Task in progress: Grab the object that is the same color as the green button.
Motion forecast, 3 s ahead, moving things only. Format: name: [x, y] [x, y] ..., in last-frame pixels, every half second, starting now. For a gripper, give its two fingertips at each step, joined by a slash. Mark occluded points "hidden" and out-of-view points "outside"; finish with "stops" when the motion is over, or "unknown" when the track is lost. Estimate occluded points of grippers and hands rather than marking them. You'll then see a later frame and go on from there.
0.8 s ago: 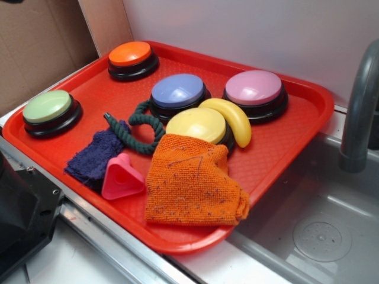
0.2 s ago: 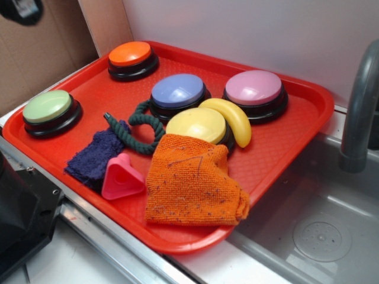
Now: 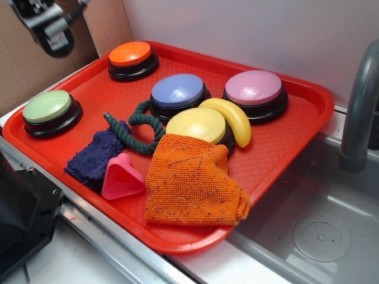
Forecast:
dark green rope: [137, 130] [137, 130] [137, 130] [137, 131] [134, 131] [128, 124] [123, 117]
navy blue cloth: [97, 156] [97, 156] [97, 156] [96, 157] [93, 159] [88, 162] [84, 164]
robot's right gripper: [45, 30]/[65, 47] [109, 66]/[118, 93] [138, 95]/[140, 126] [142, 121]/[138, 151] [146, 130]/[141, 159] [145, 133]/[144, 152] [126, 125]/[129, 135]

